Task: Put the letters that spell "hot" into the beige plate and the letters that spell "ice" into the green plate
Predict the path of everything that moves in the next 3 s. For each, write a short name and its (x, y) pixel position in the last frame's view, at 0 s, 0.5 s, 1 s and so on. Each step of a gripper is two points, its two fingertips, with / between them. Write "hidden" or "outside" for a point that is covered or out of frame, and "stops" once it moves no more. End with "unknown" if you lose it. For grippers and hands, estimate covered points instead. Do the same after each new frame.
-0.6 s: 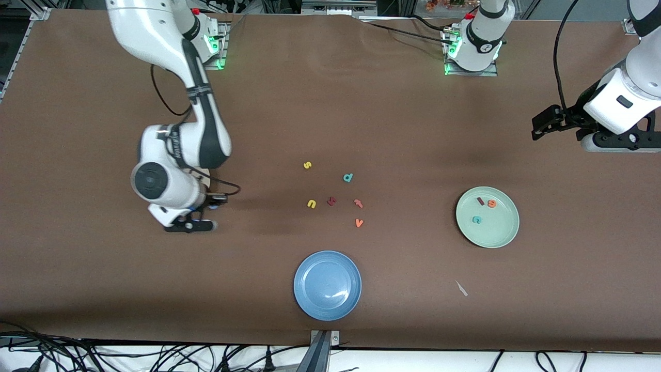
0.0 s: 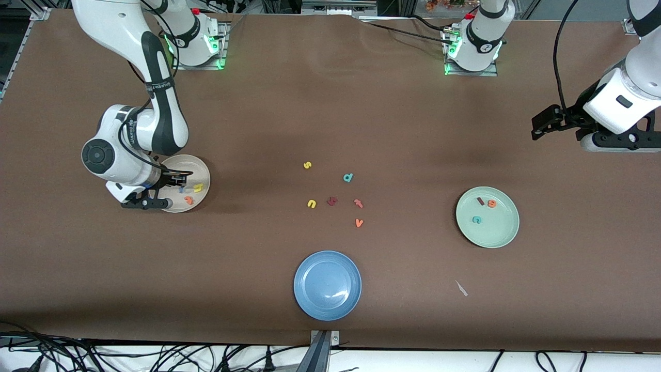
robot's right gripper: (171, 184)/(183, 184) (169, 185)/(197, 188) (184, 183)/(213, 189) (149, 182)/(181, 185) (76, 130)/(113, 130) (65, 108)/(103, 108) (81, 113)/(118, 113)

